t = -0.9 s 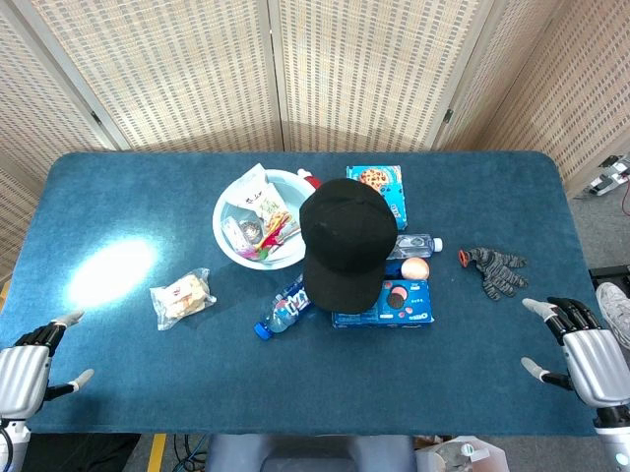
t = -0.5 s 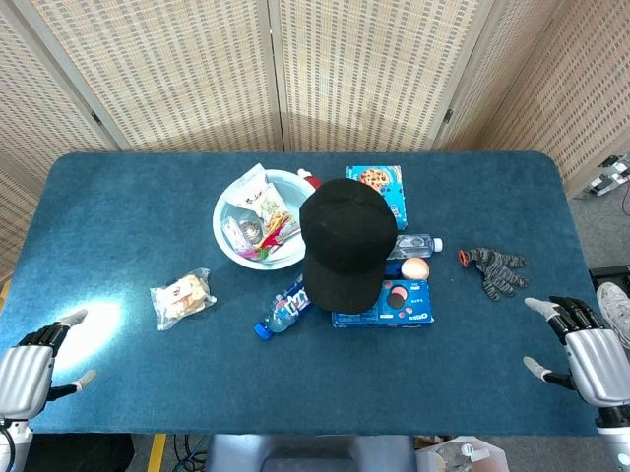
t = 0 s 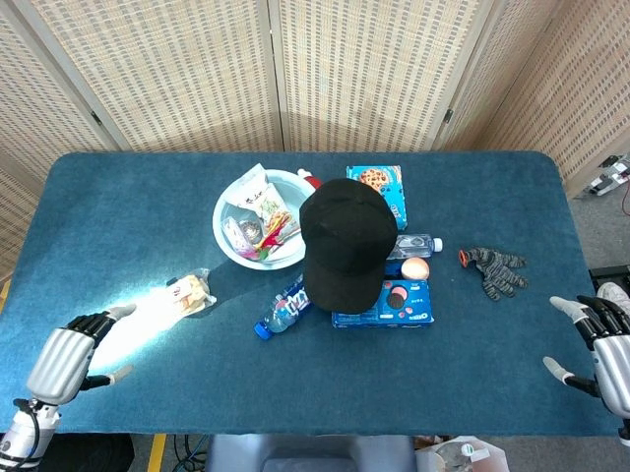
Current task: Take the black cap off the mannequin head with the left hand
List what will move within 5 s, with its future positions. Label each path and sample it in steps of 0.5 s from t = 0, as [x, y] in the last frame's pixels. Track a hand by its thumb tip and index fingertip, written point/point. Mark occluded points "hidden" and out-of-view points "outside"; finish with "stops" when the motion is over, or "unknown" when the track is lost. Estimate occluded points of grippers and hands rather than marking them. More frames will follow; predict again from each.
black cap: [348, 244] [348, 244] [348, 244] [348, 244] [348, 244] [348, 244] [347, 244] [346, 241] [344, 231] [341, 211] [328, 190]
left robot hand: [132, 368]/[135, 307] [206, 364]/[221, 324] [263, 349]/[282, 322] [295, 332]/[313, 306] [314, 321]/[330, 301] [327, 314]/[338, 296] [334, 310]/[343, 293] [336, 306]/[345, 291] [333, 288]/[340, 272] [324, 255]/[330, 240] [303, 219]/[305, 204]
right robot hand: [544, 359]/[550, 299] [543, 363]/[548, 303] [542, 365]/[547, 305] [544, 366]/[550, 306] [551, 367]/[558, 307] [555, 367]/[563, 307] [557, 367]/[566, 307] stops

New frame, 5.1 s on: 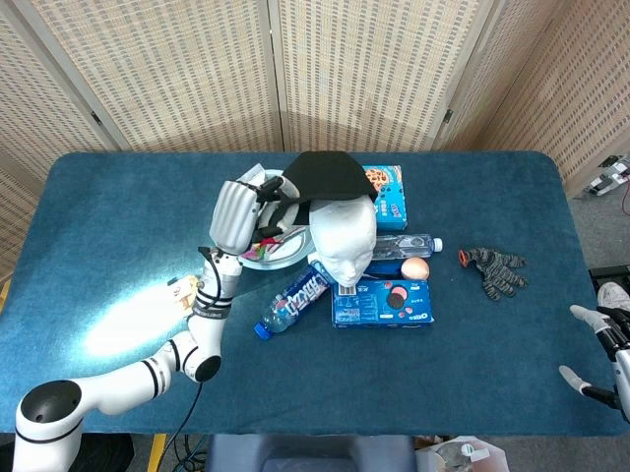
black cap: [322, 185] [267, 167] [212, 159] [159, 169] [118, 202] [127, 231] [134, 235] [137, 240] [135, 249] stops
colourful feather shuttlecock: [264, 241] [253, 233] [247, 233] stops
left robot hand: [294, 210]/[296, 195] [236, 181]/[236, 164] [182, 173]/[181, 156] [131, 182]/[129, 167] [102, 213]/[101, 198] [116, 239]/[116, 226] [137, 266]/[139, 252] [134, 278]/[136, 262] [124, 296]/[133, 256] [114, 311]/[114, 251] [99, 339]/[89, 272]
right robot hand: [561, 368]/[571, 308] [556, 368]/[566, 307] [554, 366]/[562, 306] [550, 365]/[557, 306] [548, 364]/[554, 305] [548, 367]/[555, 307] [548, 368]/[554, 308] [547, 368]/[554, 308] [547, 368]/[554, 308] [549, 367]/[556, 308] [545, 368]/[549, 309]

